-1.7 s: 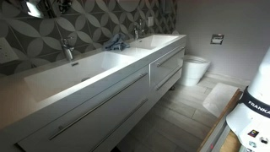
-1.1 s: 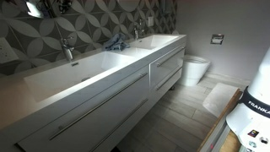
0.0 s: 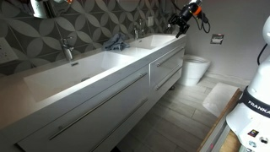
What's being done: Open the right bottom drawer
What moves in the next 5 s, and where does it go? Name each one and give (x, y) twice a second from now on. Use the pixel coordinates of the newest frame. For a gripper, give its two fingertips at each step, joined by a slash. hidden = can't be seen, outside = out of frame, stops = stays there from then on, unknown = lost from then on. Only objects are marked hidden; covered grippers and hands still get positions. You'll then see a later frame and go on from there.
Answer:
gripper: (177, 38)/(168, 32) (179, 52)/(171, 46) (181, 56)/(173, 51) (180, 59)/(171, 54) (180, 69)/(172, 64) (183, 75)/(176, 69) (183, 77)/(176, 71) (180, 80)/(173, 75) (176, 82)/(170, 76) (176, 82)/(170, 76) (171, 82)/(168, 78)

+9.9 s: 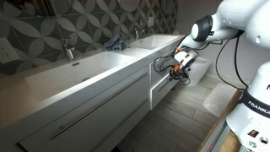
white drawer with metal bar handle: (167, 85) (168, 86) (168, 86) (171, 87) (175, 89) (179, 91) stops
gripper: (171, 81)/(170, 80) (173, 82)/(172, 81) (174, 82)/(173, 81) (185, 86)/(183, 85) (201, 91)/(200, 90) (209, 95)/(205, 92) (214, 98)/(205, 92) (216, 96)/(207, 89) (222, 96)/(213, 88) (219, 92)/(211, 86) (213, 90)/(206, 85)

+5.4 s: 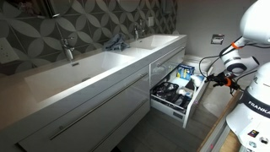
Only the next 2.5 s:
gripper: (213, 87)/(205, 83) (215, 72)/(206, 70) (214, 62)/(204, 61) (215, 62)/(204, 61) (210, 58)/(200, 58) (203, 54)/(192, 57)

